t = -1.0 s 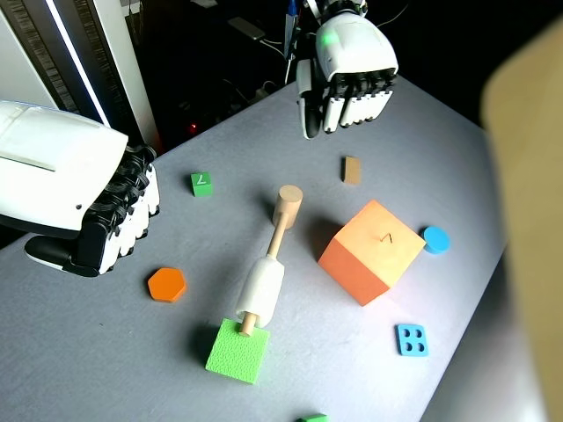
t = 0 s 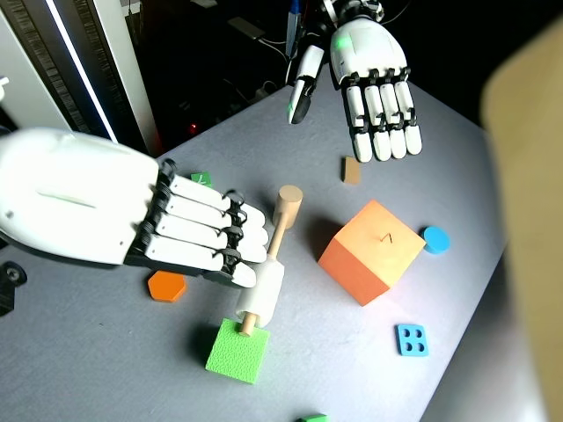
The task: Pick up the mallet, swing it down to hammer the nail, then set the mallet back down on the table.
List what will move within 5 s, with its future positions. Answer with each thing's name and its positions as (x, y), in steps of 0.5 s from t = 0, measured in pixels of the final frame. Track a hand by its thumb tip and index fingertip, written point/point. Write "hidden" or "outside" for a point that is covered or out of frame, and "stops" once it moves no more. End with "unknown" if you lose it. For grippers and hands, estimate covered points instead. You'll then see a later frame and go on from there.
wooden mallet with white grip: (268, 262) (268, 262) (268, 262) (268, 262) (268, 262) (269, 262) (270, 263) (270, 263) (265, 260) (238, 258) (235, 251)
left robot hand: (183, 204)/(262, 219) (195, 244)/(258, 281) (245, 254)/(306, 291) (267, 245)/(323, 273) (280, 243)/(332, 265) (278, 253)/(326, 279) (279, 261)/(322, 286) (280, 264)/(306, 284) (271, 260)/(287, 275) (245, 252)/(258, 266) (244, 249)/(267, 269)
right robot hand: (293, 121)/(364, 160) (286, 141)/(340, 188) (290, 152)/(342, 200) (301, 163)/(355, 209) (308, 171)/(364, 216) (307, 174)/(363, 219) stops

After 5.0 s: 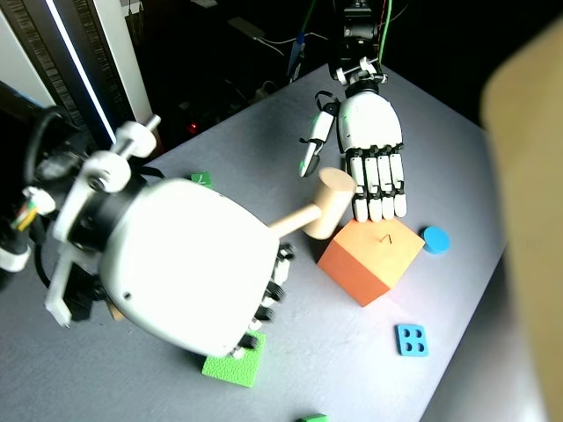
wooden mallet with white grip: (235, 251) (339, 259) (337, 261) (323, 270) (274, 267) (237, 250) (241, 232) (259, 220) (261, 228) (263, 236) (284, 256)
small dark nail: (389, 238) (389, 238) hidden hidden (378, 244) stops
left robot hand: (244, 249)/(267, 269) (333, 258)/(358, 277) (333, 259)/(355, 279) (320, 266)/(338, 284) (281, 262)/(301, 278) (246, 240)/(267, 253) (248, 224)/(267, 234) (261, 214)/(286, 227) (259, 216)/(301, 235) (257, 218)/(316, 244) (252, 216)/(315, 236)
right robot hand: (303, 175)/(361, 221) (303, 175)/(361, 221) (303, 175)/(361, 221) (304, 176)/(361, 221) (303, 175)/(361, 221) (304, 174)/(362, 221) (306, 169)/(366, 217) (304, 156)/(366, 205) (295, 147)/(354, 197) (286, 138)/(343, 190) (284, 137)/(343, 189)

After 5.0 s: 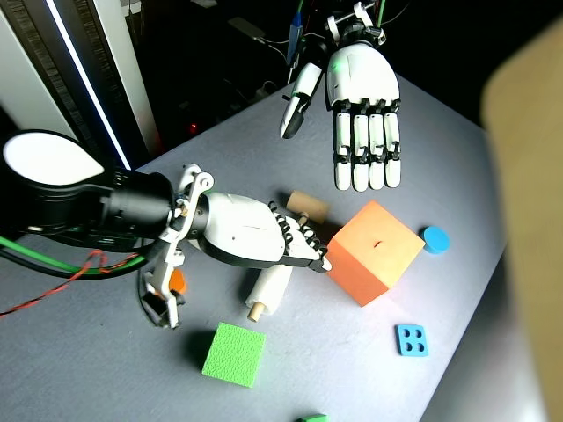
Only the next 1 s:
left robot hand: (252, 216)/(315, 236) (220, 210)/(267, 220) (153, 205)/(169, 215)
right robot hand: (284, 137)/(343, 189) (280, 141)/(325, 165) (291, 149)/(308, 146)

